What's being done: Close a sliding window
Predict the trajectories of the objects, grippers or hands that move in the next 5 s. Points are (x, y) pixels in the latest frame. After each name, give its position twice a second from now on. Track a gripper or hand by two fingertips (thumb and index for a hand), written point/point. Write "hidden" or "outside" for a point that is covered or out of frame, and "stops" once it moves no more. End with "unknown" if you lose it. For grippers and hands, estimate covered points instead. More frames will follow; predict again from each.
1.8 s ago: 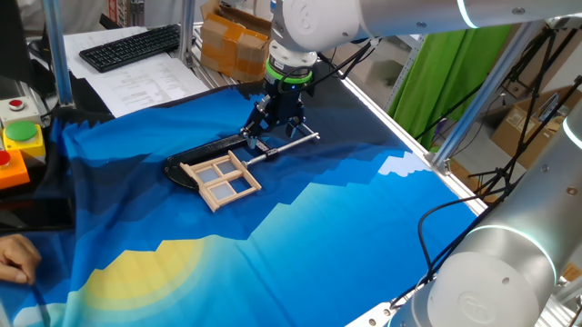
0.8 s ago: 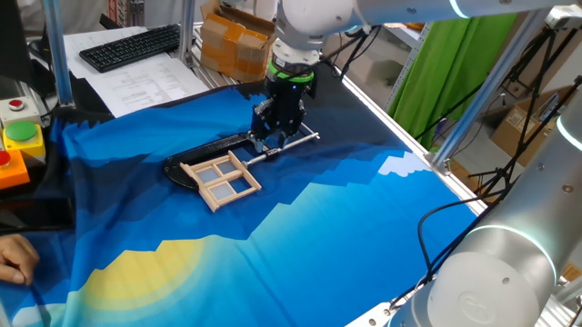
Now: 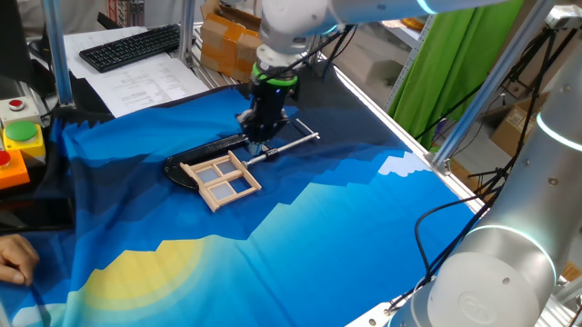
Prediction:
black smartphone: (34, 214) (34, 214) (34, 214) (34, 214) (34, 214) (34, 214) (34, 214) (34, 214) (34, 214) (34, 214) (17, 223)
hand on the left: (23, 279)/(28, 284) (23, 279)/(28, 284) (23, 279)/(28, 284) (23, 280)/(28, 284) (23, 280)/(28, 285) (23, 280)/(28, 285) (19, 258)/(35, 248) (15, 241)/(40, 219) (27, 234)/(51, 206) (36, 230)/(60, 196) (23, 218)/(38, 199)
gripper: (252, 152)/(252, 152) (239, 160)/(239, 160) (236, 167)/(236, 167) (229, 179)/(229, 179) (229, 181)/(229, 181) (230, 181)/(230, 181) (230, 181)/(230, 181) (226, 184)/(226, 184) stops

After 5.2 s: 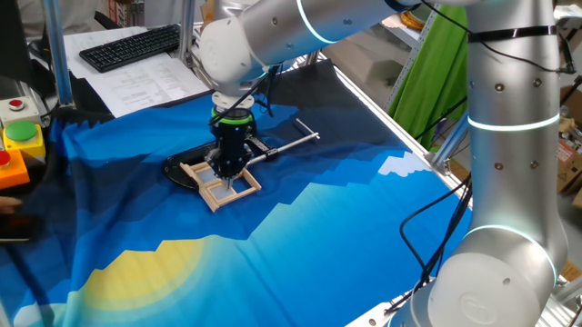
wooden sliding window sash: (217, 182) (218, 182) (220, 181) (223, 180) (227, 178) (229, 177) stops
hand on the left: (13, 211)/(22, 202) outside outside outside outside outside outside outside outside outside (60, 255)/(70, 261)
gripper: (226, 187)/(226, 187) (227, 186)/(227, 186) (230, 185)/(230, 185) (234, 183)/(234, 183) (237, 181)/(237, 181) (240, 178)/(240, 178) (243, 176)/(243, 176) (241, 181)/(241, 181) stops

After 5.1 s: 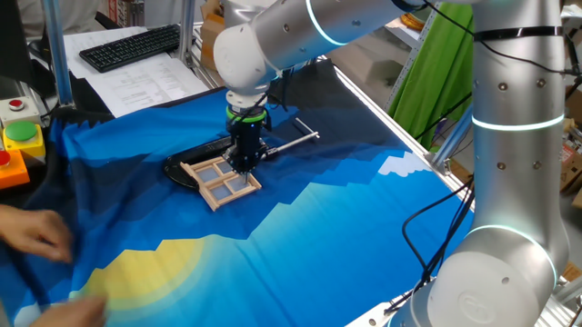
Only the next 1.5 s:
hand on the left: (60, 255)/(70, 261) (69, 250)/(78, 254) (79, 244)/(88, 246) (85, 240)/(94, 241)
hand on the right: (87, 299)/(103, 297) (99, 283)/(112, 281) (115, 263)/(124, 260) (124, 252)/(131, 248)
gripper: (244, 181)/(244, 181) (246, 180)/(246, 180) (248, 178)/(248, 178) (256, 174)/(256, 174)

